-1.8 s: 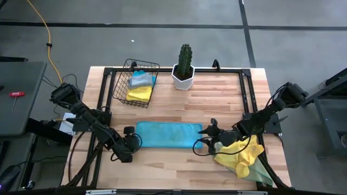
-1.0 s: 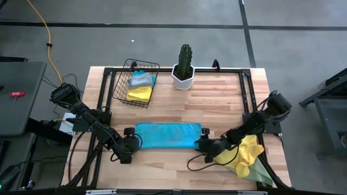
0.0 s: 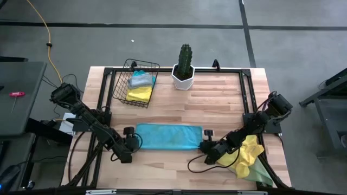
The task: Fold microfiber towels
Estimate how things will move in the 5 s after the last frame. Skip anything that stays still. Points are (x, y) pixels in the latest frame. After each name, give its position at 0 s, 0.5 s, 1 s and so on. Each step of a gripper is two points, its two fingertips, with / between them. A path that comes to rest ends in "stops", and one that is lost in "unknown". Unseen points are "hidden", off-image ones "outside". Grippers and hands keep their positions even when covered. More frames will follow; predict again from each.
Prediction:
robot's left gripper: (137, 147)/(137, 148) (137, 150)/(137, 150) (139, 134)/(139, 134) (139, 127)/(139, 127) (137, 126)/(137, 126) (134, 122)/(135, 125) (133, 116)/(136, 122) (140, 115)/(142, 121) (154, 120)/(154, 124) (151, 120)/(151, 124) (151, 119)/(151, 123)
robot's right gripper: (199, 147)/(199, 147) (199, 149)/(199, 149) (201, 138)/(201, 138) (201, 137)/(201, 137) (200, 136)/(200, 136) (198, 132)/(199, 129) (196, 127)/(198, 122) (192, 123)/(194, 118) (191, 122)/(193, 117) (190, 125)/(193, 120) (186, 131)/(188, 126)

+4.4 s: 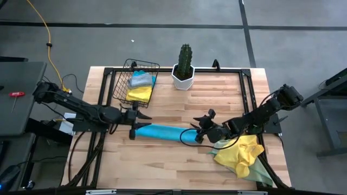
robot's left gripper: (152, 119)/(152, 123) (151, 118)/(151, 122) (151, 118)/(151, 123) (152, 118)/(151, 126) (150, 123)/(148, 132) (150, 119)/(149, 128) (149, 124)/(148, 130) (147, 120)/(147, 120) (146, 121)/(146, 121) (146, 123)/(146, 123) (143, 117)/(143, 117)
robot's right gripper: (190, 124)/(193, 119) (187, 132)/(189, 127) (185, 129)/(187, 124) (185, 126)/(187, 122) (202, 137)/(205, 135) (201, 138)/(205, 136) (200, 137)/(207, 135) (197, 138)/(204, 137) (196, 137)/(202, 137) (195, 138)/(201, 138) (200, 136)/(202, 136)

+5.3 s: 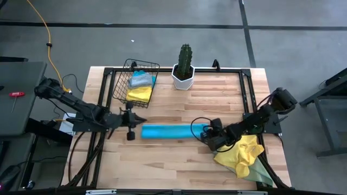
bright blue microfiber towel: (176, 131) (176, 131) (175, 131) (169, 129) (162, 129) (160, 129) stops
robot's left gripper: (147, 120)/(147, 120) (146, 127)/(146, 127) (145, 127)/(145, 127) (144, 127)/(144, 127) (144, 126)/(144, 126) (144, 126)/(144, 126) (145, 126)/(145, 126) (145, 126)/(145, 126) (144, 125)/(144, 125) (143, 125)/(143, 125) (139, 125)/(139, 125)
robot's right gripper: (206, 131)/(206, 131) (209, 132)/(209, 132) (204, 130)/(204, 130) (188, 125)/(188, 125) (169, 126)/(169, 126) (157, 130)/(157, 130) (149, 130)/(149, 130) (149, 130)/(149, 130) (146, 131)/(148, 128) stops

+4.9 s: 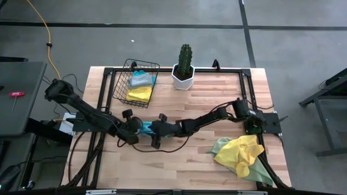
bright blue microfiber towel: (158, 129) (158, 129) (158, 129) (158, 129) (158, 129) (158, 129) (158, 129) (158, 128) (153, 123) (145, 107) (137, 92)
robot's left gripper: (140, 125)/(140, 125) (137, 122)/(137, 122) (155, 120)/(155, 120) (155, 127)/(155, 127) (147, 126)/(147, 126) (153, 128)/(153, 128) (160, 132)/(160, 138) (157, 128)/(158, 136) (154, 124)/(154, 125) (144, 99)/(144, 99) (135, 70)/(135, 70)
robot's right gripper: (146, 133)/(148, 128) (165, 129)/(167, 125) (175, 126)/(175, 126) (166, 132)/(166, 132) (168, 131)/(168, 131) (173, 125)/(173, 125) (179, 123)/(179, 123) stops

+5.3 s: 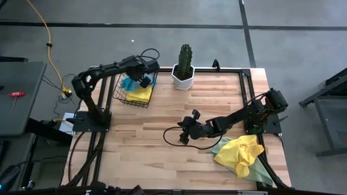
bright blue microfiber towel: (132, 82) (134, 84) (136, 86) (138, 85) stops
robot's left gripper: (131, 74)/(131, 74) (133, 79)/(133, 79) (136, 79)/(138, 82) (147, 72)/(152, 76) (169, 91)/(171, 97) (148, 120)/(145, 129) (147, 119)/(145, 127) (148, 117)/(146, 125) stops
robot's right gripper: (177, 123)/(177, 123) (177, 124)/(177, 124) (177, 124)/(177, 124) (177, 124)/(177, 124) (177, 125)/(177, 125) (176, 125)/(176, 125) (196, 149)/(196, 149) (219, 154)/(220, 152) (226, 154)/(228, 148) stops

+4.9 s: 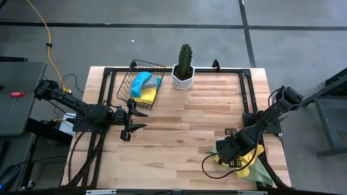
loose yellow microfiber towel: (240, 155) (241, 155) (242, 155) (226, 153) (193, 143) (180, 135) stops
robot's left gripper: (148, 117)/(147, 125) (149, 117)/(147, 125) (149, 117)/(147, 125) (149, 117)/(147, 125) (149, 117)/(147, 125) (149, 117)/(147, 125) (161, 120)/(161, 127) (172, 120)/(174, 130) (172, 119)/(174, 128) (172, 121)/(174, 127) (170, 124)/(170, 124)
robot's right gripper: (228, 154)/(228, 148) (229, 152)/(228, 146) (229, 151)/(229, 148) (224, 145)/(224, 145) (196, 131)/(196, 131) (185, 126)/(185, 126) (180, 124)/(180, 124) (179, 116)/(179, 116) (179, 114)/(179, 114) stops

